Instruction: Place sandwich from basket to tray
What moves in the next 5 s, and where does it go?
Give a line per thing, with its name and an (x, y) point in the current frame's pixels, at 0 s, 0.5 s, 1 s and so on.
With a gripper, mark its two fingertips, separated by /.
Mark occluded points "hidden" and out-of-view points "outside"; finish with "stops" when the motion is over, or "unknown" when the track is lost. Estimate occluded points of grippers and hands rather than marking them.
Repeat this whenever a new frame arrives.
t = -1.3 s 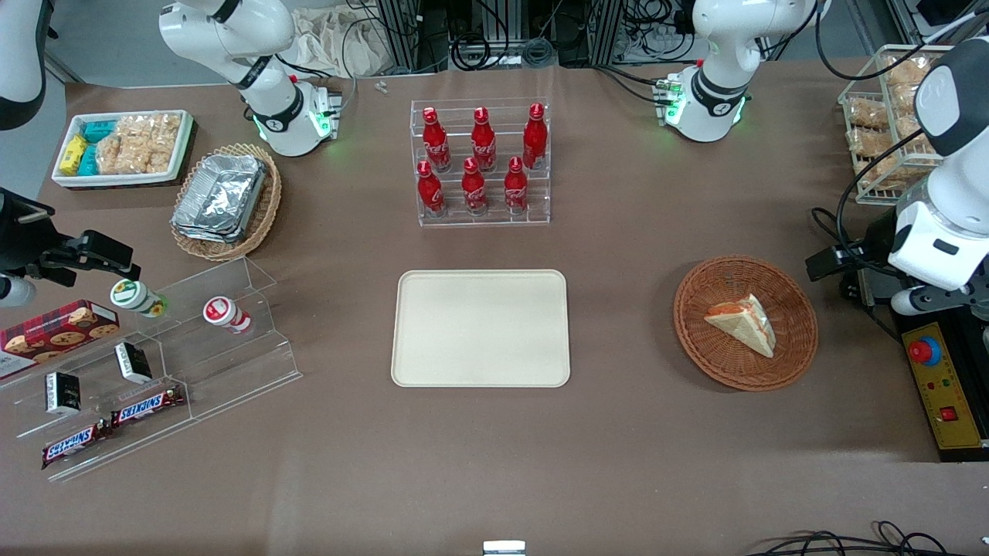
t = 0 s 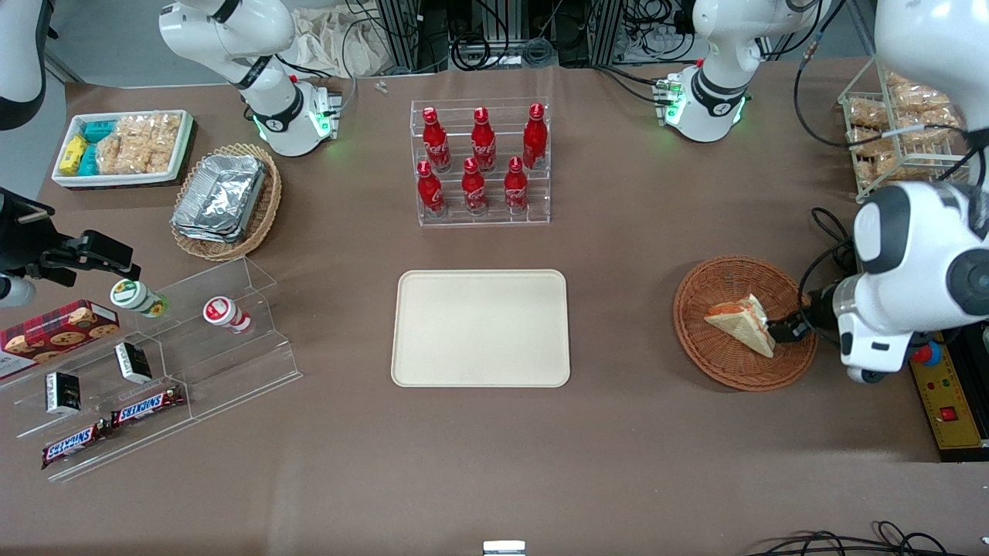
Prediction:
wrapped triangular sandwich: (745, 323) (745, 323) (745, 323) (745, 323) (748, 324) (758, 325) (774, 316) hidden hidden hidden hidden
gripper: (779, 335)/(815, 306) (784, 345)/(812, 312) (770, 344)/(795, 310) (748, 342)/(771, 309) (741, 333)/(757, 310) (758, 331)/(767, 320) (792, 315)/(800, 309) (673, 309)/(684, 308) (563, 348)/(572, 348) (544, 335)/(552, 335) (530, 329)/(546, 330)

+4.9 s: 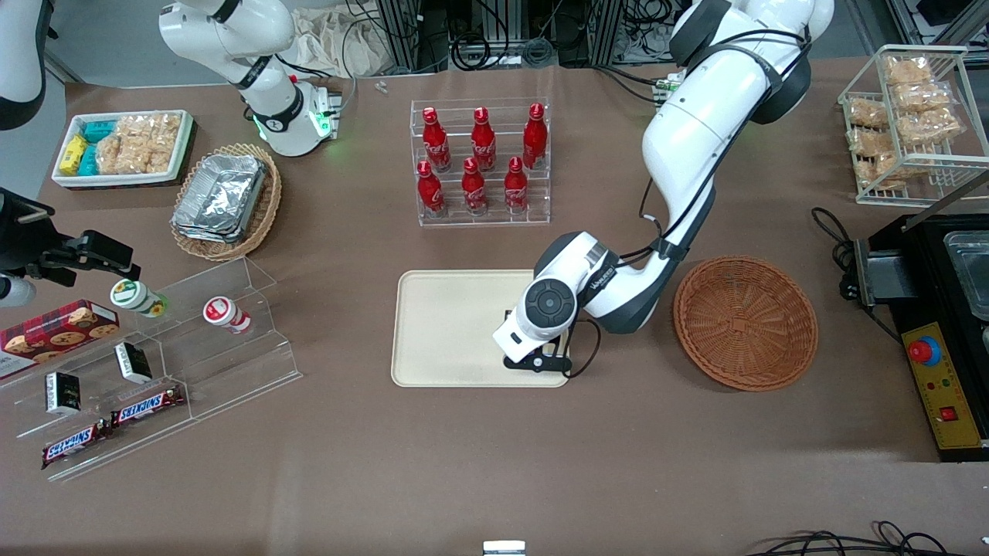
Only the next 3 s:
gripper: (532, 328)/(542, 329) (526, 339)/(566, 339) (583, 345)/(632, 339) (704, 353)/(756, 334) (772, 328)/(823, 302) (831, 290)/(885, 270) (890, 276)/(944, 260)

